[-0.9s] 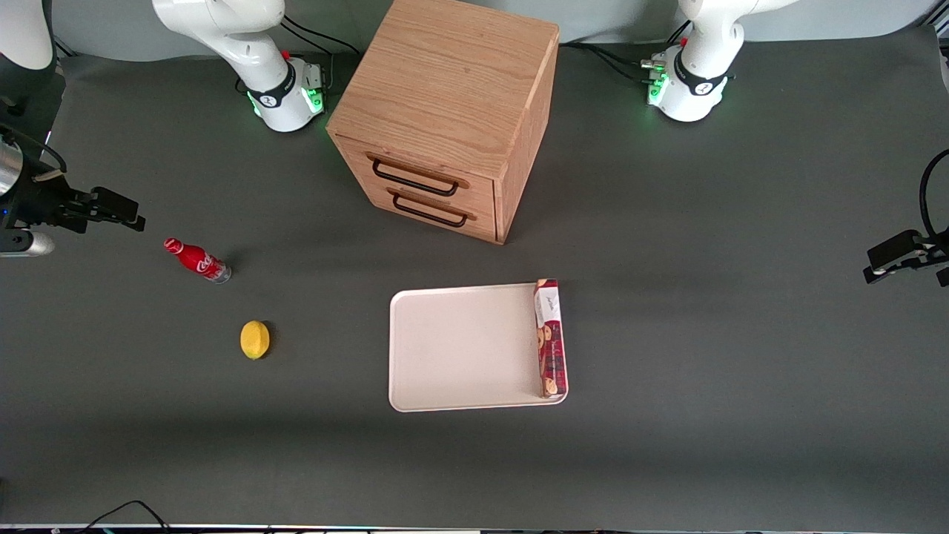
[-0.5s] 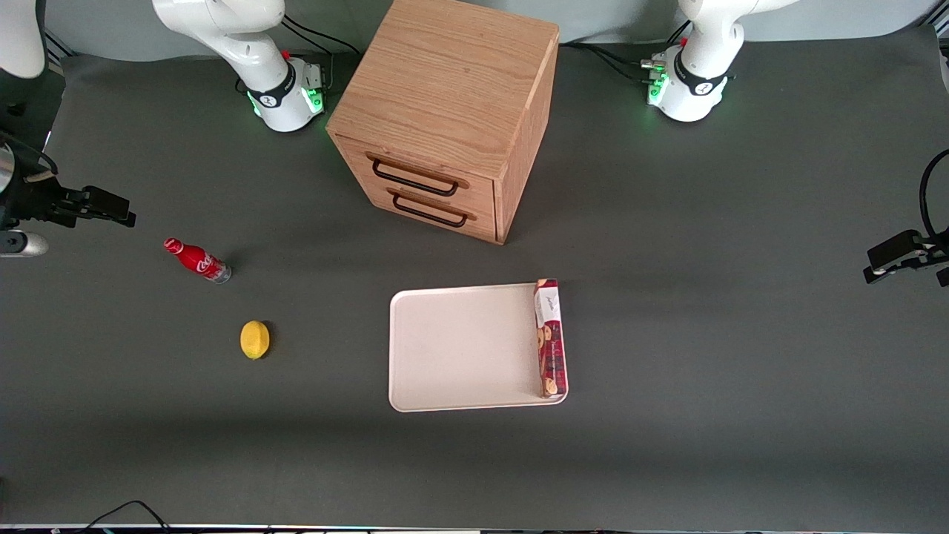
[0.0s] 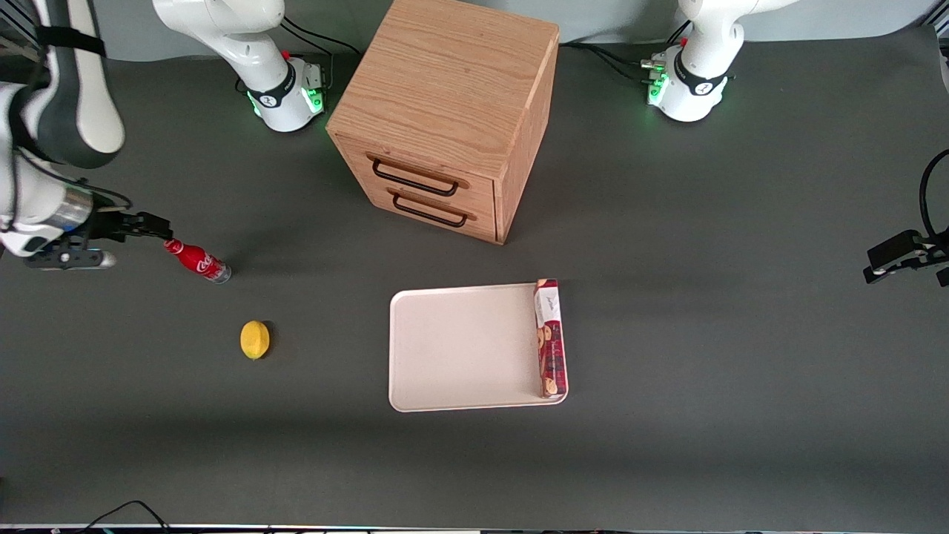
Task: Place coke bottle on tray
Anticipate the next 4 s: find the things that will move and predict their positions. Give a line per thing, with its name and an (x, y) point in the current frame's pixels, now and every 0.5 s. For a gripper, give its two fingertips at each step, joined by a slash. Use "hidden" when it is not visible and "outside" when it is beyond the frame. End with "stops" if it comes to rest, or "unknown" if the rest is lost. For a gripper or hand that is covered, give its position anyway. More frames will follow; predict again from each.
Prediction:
red coke bottle: (199, 261) (199, 261) (196, 260) (178, 252) (235, 265) (349, 309) (403, 336) (412, 340) (412, 340)
gripper: (124, 237)/(168, 236) (153, 245)/(192, 244) (168, 247)/(182, 247) (158, 243)/(173, 242) (168, 235)/(187, 233) (334, 299)/(350, 303) (388, 327)/(403, 331) (324, 306)/(371, 320) (111, 190)/(173, 197)

